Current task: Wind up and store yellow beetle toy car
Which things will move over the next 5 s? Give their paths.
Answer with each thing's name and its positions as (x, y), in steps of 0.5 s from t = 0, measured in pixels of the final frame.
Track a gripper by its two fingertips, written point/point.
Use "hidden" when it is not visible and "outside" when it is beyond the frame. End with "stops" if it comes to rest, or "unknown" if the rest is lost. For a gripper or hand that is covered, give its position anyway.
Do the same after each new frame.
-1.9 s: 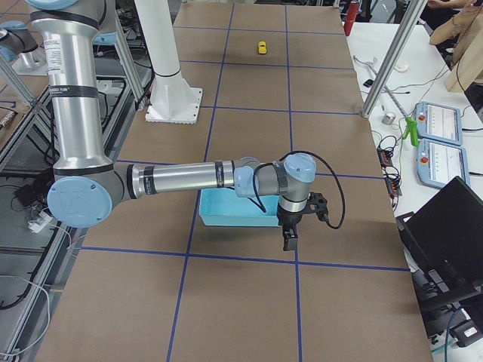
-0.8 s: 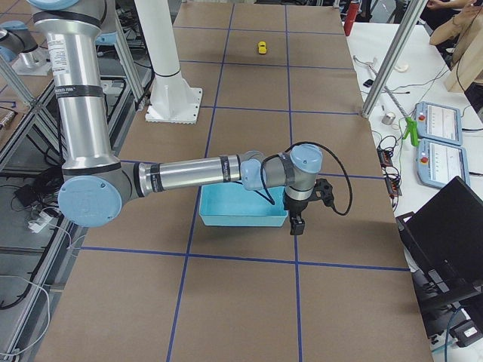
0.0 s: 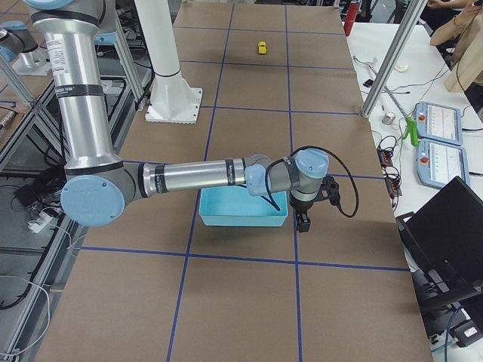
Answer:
robot's left gripper: outside/(265, 0) (272, 7)/(263, 10) (273, 20)/(261, 22) (273, 30)/(259, 31) (271, 43)/(257, 43) (268, 46)/(255, 45) (268, 48)/(254, 47) (269, 49)/(256, 48) (270, 50)/(256, 49) stops
robot's right gripper: (293, 205)/(299, 229) (297, 206)/(303, 231) (296, 214)/(299, 239) (295, 216)/(297, 241) (295, 218)/(296, 243) (294, 219)/(297, 245) (291, 223)/(294, 248) (292, 222)/(295, 247) (293, 218)/(297, 244) (291, 220)/(294, 244) (289, 218)/(293, 242)

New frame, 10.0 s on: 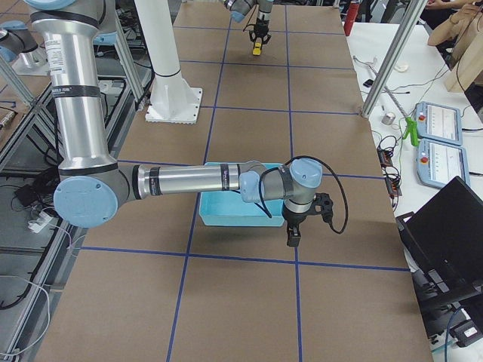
yellow beetle toy car: (257, 48) (258, 47) (258, 46) (259, 45) (259, 44) (260, 43) (257, 52) (254, 62) (247, 85) (240, 107) (237, 116)
robot's left gripper: (261, 51)/(255, 50) (262, 50)/(256, 49) (263, 48)/(257, 47) (263, 48)/(257, 46) (264, 47)/(258, 46) (264, 46)/(258, 45) (266, 45)/(258, 44) (268, 43)/(255, 41) (269, 41)/(256, 39) (271, 38)/(258, 37) (274, 32)/(261, 32)

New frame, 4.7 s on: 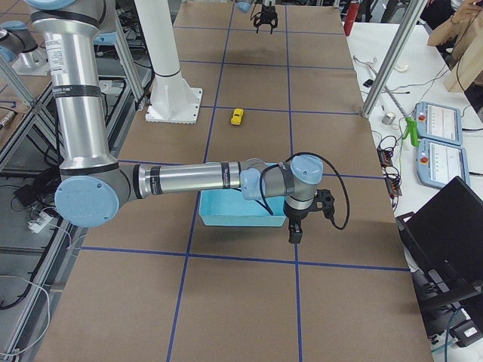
robot's left gripper: (272, 36)/(259, 35) (276, 28)/(263, 29) (277, 15)/(267, 18) (274, 5)/(267, 8) outside/(265, 0) stops
robot's right gripper: (289, 218)/(292, 241) (293, 202)/(299, 224) (291, 174)/(301, 194) (281, 150)/(294, 166) (262, 126)/(276, 140) (238, 110)/(254, 121) (222, 105)/(239, 113) (222, 107)/(239, 113) (224, 109)/(241, 113) (229, 112)/(245, 116) (230, 112)/(246, 116)

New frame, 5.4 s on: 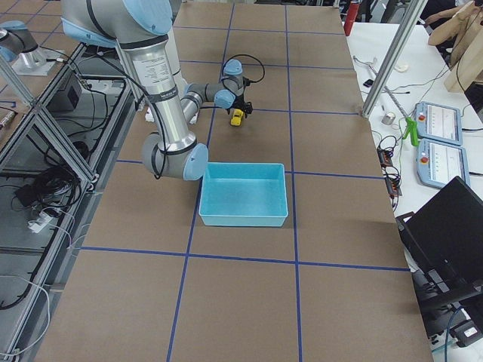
yellow beetle toy car: (237, 116) (240, 115) (243, 115) (246, 114) (247, 139) (249, 166) (248, 184) (245, 191) (242, 195) stops
robot's right gripper: (230, 114)/(246, 117) (232, 115)/(244, 118) (235, 112)/(243, 114) (243, 112)/(252, 114) (257, 136)/(266, 139) (253, 165)/(264, 167) (242, 187)/(253, 188) (240, 192)/(251, 194) (236, 192)/(247, 193) (235, 194)/(246, 195) (232, 188)/(253, 191)

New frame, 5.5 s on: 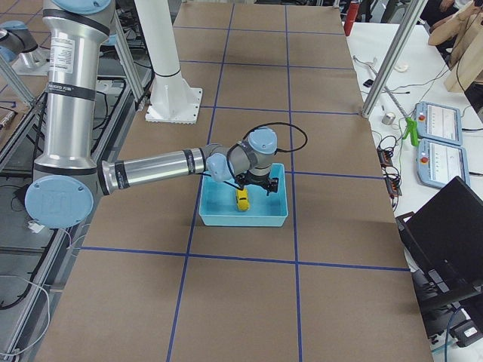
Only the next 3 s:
robot's right gripper: (244, 189)/(267, 194) (250, 209)/(271, 226) (238, 228)/(252, 254) (259, 237)/(261, 266) (267, 243)/(266, 272) (266, 240)/(266, 268) (266, 237)/(267, 264)

